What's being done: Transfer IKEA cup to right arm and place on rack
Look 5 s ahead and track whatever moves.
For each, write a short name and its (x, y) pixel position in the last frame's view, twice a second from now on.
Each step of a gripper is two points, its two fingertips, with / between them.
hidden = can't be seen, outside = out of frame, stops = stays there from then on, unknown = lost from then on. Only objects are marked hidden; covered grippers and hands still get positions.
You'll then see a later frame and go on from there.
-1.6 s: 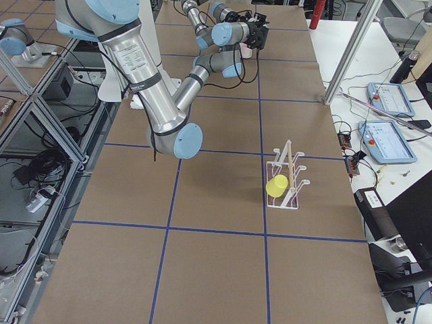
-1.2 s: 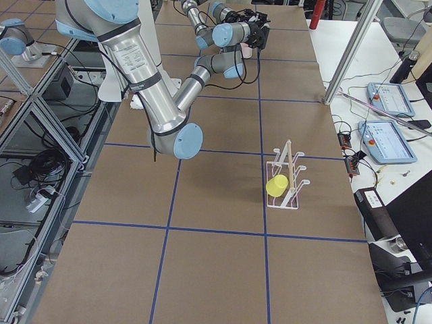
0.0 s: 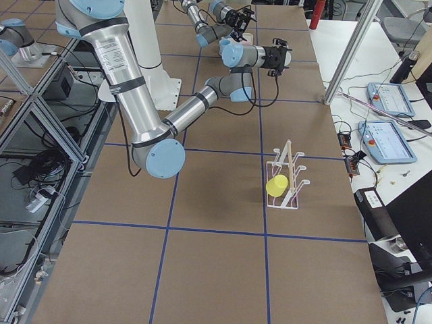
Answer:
grey cup: (283, 59) (285, 88) (286, 117) (283, 139) (281, 149) (281, 151) (281, 153) (281, 154) (281, 156) stops
robot's left gripper: (246, 38)/(255, 21) (247, 35)/(254, 18) (249, 33)/(254, 20) stops
robot's right gripper: (291, 66)/(289, 82) (293, 101)/(292, 116) (297, 120)/(297, 134) (296, 135)/(295, 148) (292, 145)/(291, 156) (292, 148)/(292, 158) (293, 148)/(292, 159) (292, 149)/(291, 159) (293, 150)/(293, 160) (293, 151)/(292, 162) (293, 154)/(293, 165)

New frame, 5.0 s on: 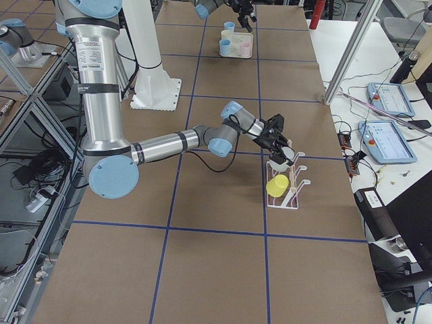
grey cup: (281, 159) (279, 162) (276, 165) (274, 168) stops
robot's left gripper: (252, 30)/(256, 21) (252, 31)/(256, 21) (252, 30)/(256, 21) (251, 29)/(254, 24) (247, 27)/(247, 28) (247, 23)/(245, 28) (248, 27)/(244, 34) (251, 34)/(247, 41) (250, 37)/(247, 43) (248, 41)/(245, 47) (246, 43)/(246, 44)
robot's right gripper: (293, 154)/(293, 164) (293, 155)/(292, 166) (292, 151)/(291, 166) (287, 133)/(287, 149) (275, 112)/(276, 128) (268, 89)/(269, 108) (270, 65)/(268, 85) (274, 62)/(271, 83) (275, 61)/(272, 81) stops

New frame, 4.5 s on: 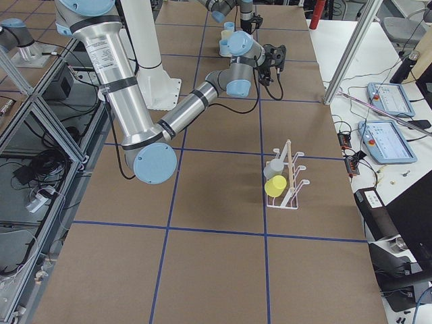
pink cup: hidden hidden hidden hidden (268, 28) (271, 29) (269, 24) (268, 20) (267, 22) (265, 27) (264, 33)
robot's left gripper: (248, 41)/(245, 47) (246, 43)/(246, 44) (255, 28)/(255, 28) (264, 20)/(264, 20) (266, 27)/(266, 27) (268, 30)/(268, 30) (266, 28)/(266, 28) (264, 25)/(264, 24) (260, 31)/(260, 31) (259, 35)/(259, 35) (256, 38)/(257, 37)
robot's right gripper: (275, 60)/(272, 80) (275, 58)/(272, 79) (276, 54)/(272, 74) (277, 49)/(272, 70) (277, 44)/(272, 66) (273, 36)/(269, 57) (271, 28)/(266, 48) (268, 28)/(264, 48) stops

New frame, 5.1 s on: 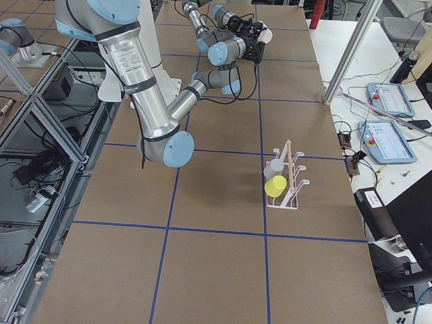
pink cup: (263, 34) (264, 37) (264, 38) (263, 39) (263, 40) (266, 41) (269, 42) (273, 44) (281, 73) (288, 101) (289, 124)
robot's left gripper: (256, 38)/(257, 38) (256, 41)/(256, 41) (255, 43)/(255, 43) (255, 43)/(255, 43) (255, 43)/(255, 43) (255, 43)/(255, 43) (251, 47)/(257, 38) (248, 50)/(258, 32) (249, 49)/(257, 31) (249, 49)/(255, 32) (245, 40)/(249, 27)
robot's right gripper: (266, 29)/(261, 48) (265, 29)/(261, 48) (265, 29)/(261, 48) (266, 30)/(262, 49) (267, 30)/(263, 48) (267, 32)/(264, 46) (268, 31)/(265, 46) (277, 33)/(274, 48) (287, 61)/(285, 77) (295, 97)/(295, 112) (297, 122)/(297, 136)

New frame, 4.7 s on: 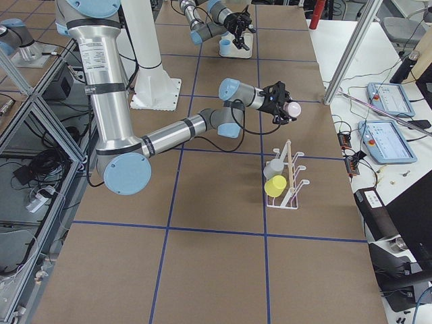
pink cup: (291, 111) (289, 130) (285, 140) (281, 142) (278, 144) (275, 147) (274, 152) (273, 157) stops
robot's left gripper: (249, 48)/(254, 32) (244, 38)/(247, 26) (243, 38)/(246, 27) (242, 38)/(245, 26) (242, 38)/(245, 27) (242, 38)/(245, 28) (242, 39)/(245, 28) (241, 39)/(244, 28) (246, 33)/(248, 25) (251, 20)/(251, 18) (246, 12)/(243, 16)
robot's right gripper: (296, 107)/(296, 122) (296, 127)/(296, 140) (291, 134)/(291, 147) (285, 137)/(286, 148) (283, 137)/(284, 148) (283, 139)/(284, 150) (283, 138)/(285, 150) (282, 136)/(284, 150) (275, 117)/(278, 132) (268, 100)/(271, 116) (266, 82)/(266, 100)

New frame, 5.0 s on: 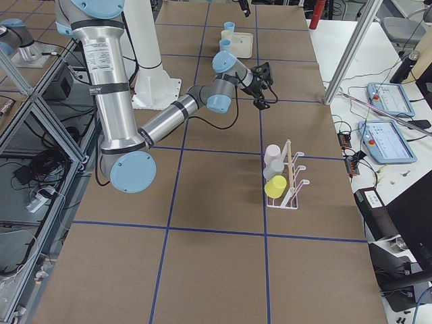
light blue cup: (229, 29) (229, 29) (229, 29) (229, 29) (229, 29) (229, 29) (229, 29) (229, 29) (228, 28) (233, 22) (246, 19)
robot's left gripper: (247, 12)/(244, 16) (243, 9)/(238, 15) (242, 9)/(236, 16) (241, 10)/(235, 17) (239, 12)/(233, 19) (237, 16)/(231, 21) (236, 19)/(229, 24) (234, 22)/(229, 26) (231, 25)/(230, 26) (236, 17)/(236, 17) (254, 4)/(254, 5)
robot's right gripper: (266, 83)/(267, 101) (261, 80)/(261, 98) (259, 77)/(259, 95) stops

